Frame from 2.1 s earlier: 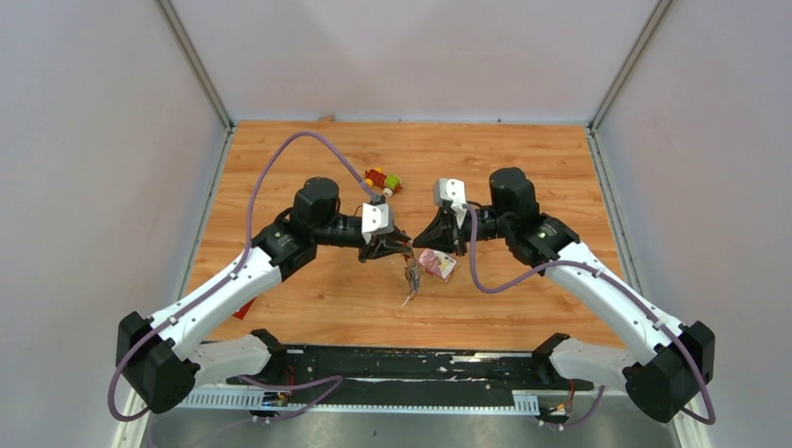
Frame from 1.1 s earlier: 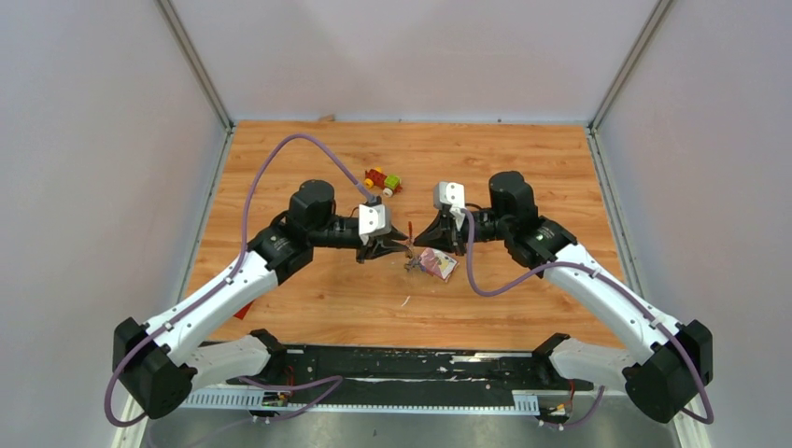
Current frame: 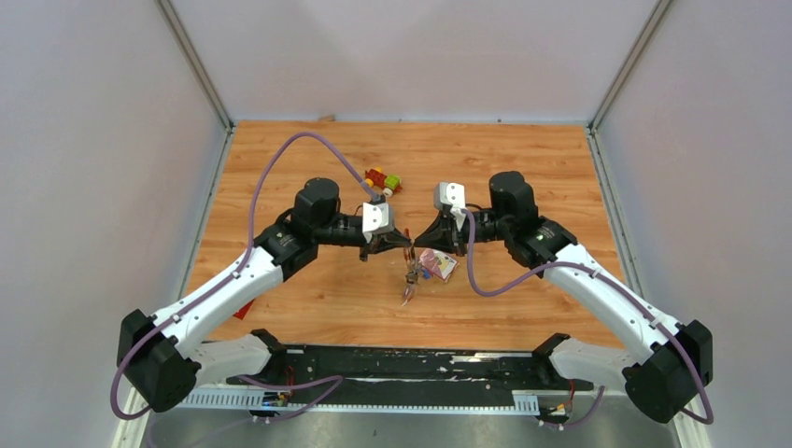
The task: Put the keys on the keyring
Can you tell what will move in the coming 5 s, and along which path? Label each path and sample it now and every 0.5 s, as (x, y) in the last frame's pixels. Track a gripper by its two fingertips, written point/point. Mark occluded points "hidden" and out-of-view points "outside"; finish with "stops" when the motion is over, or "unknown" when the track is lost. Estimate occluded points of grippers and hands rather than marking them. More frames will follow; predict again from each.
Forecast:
robot's left gripper: (411, 243)/(411, 243) (409, 246)/(409, 246) (403, 250)/(403, 250) (406, 256)/(406, 256) (407, 257)/(407, 257) (406, 251)/(406, 260) (401, 251)/(401, 259) (407, 252)/(407, 254) stops
robot's right gripper: (413, 243)/(414, 242) (415, 245)/(415, 232) (413, 254)/(412, 241) (409, 258)/(408, 249) (408, 257)/(407, 253) (408, 255)/(408, 255) (411, 252)/(411, 252) (413, 250)/(413, 249) (413, 248)/(413, 248) (414, 245)/(414, 245) (415, 241)/(415, 240)

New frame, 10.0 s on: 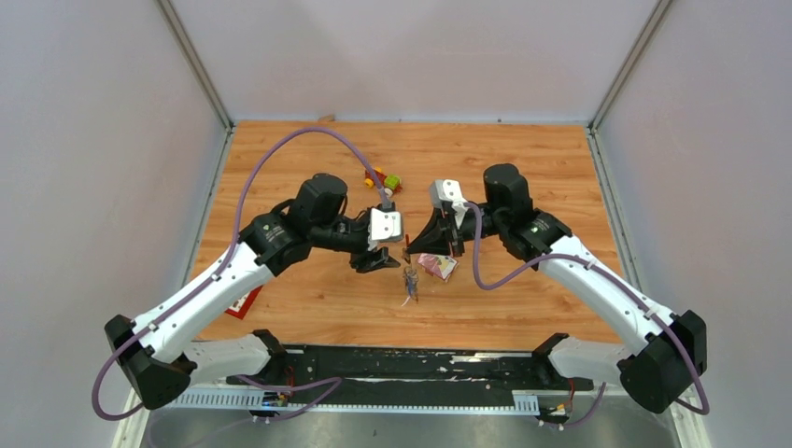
robot's left gripper: (400, 241)/(400, 264) (411, 249)/(410, 254) (413, 253)/(413, 254) (415, 254)/(415, 254) (413, 257)/(413, 257) (408, 254)/(407, 261) (415, 244)/(414, 254) (417, 251)/(417, 251) (414, 247)/(414, 247) (406, 241)/(406, 241) (410, 247)/(410, 247)

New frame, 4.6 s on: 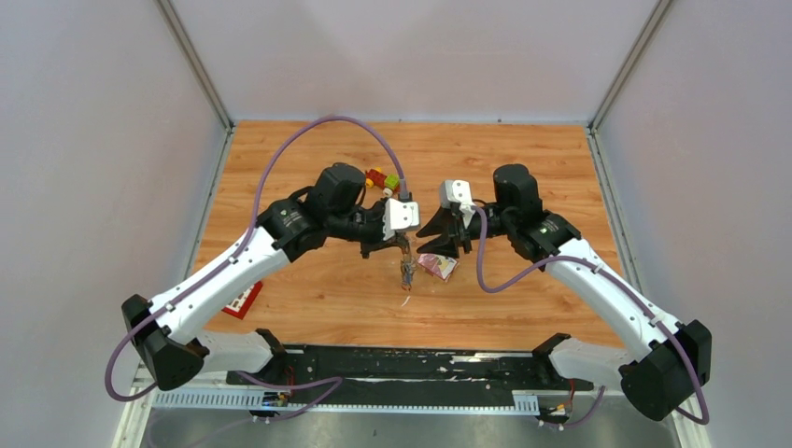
keyring with red grip and keys: (406, 262) (411, 266) (416, 270) (414, 269) (416, 269) (415, 271) (417, 268) stops
robot's left gripper: (407, 243)/(407, 243) (410, 249)/(410, 249) (412, 253)/(412, 253) (411, 252)/(412, 255) (409, 238)/(408, 257) (415, 252)/(415, 254) (421, 253)/(421, 254) (418, 241)/(417, 259) (417, 240)/(415, 255) (420, 250)/(420, 252) (420, 250)/(420, 250)

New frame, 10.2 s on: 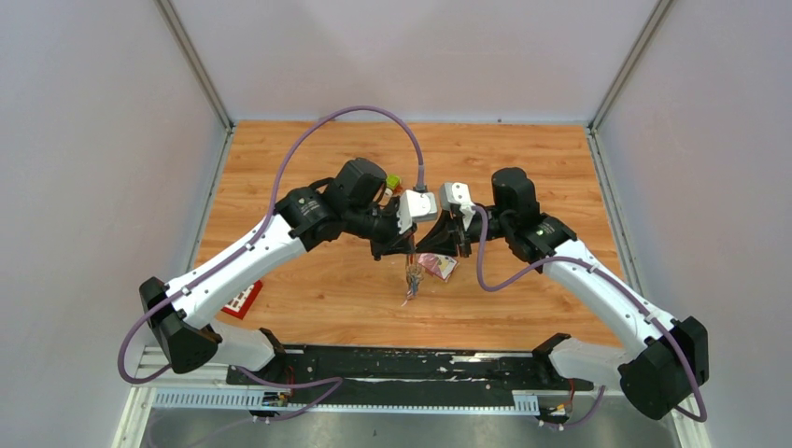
robot's left gripper: (414, 251)/(414, 251) (414, 251)/(414, 251) (407, 236)/(407, 258) (415, 249)/(415, 250) (420, 249)/(420, 249) (418, 240)/(417, 251) (414, 232)/(413, 245) (421, 246)/(421, 248) (420, 247)/(420, 247) (414, 244)/(414, 244) (411, 248)/(411, 248)

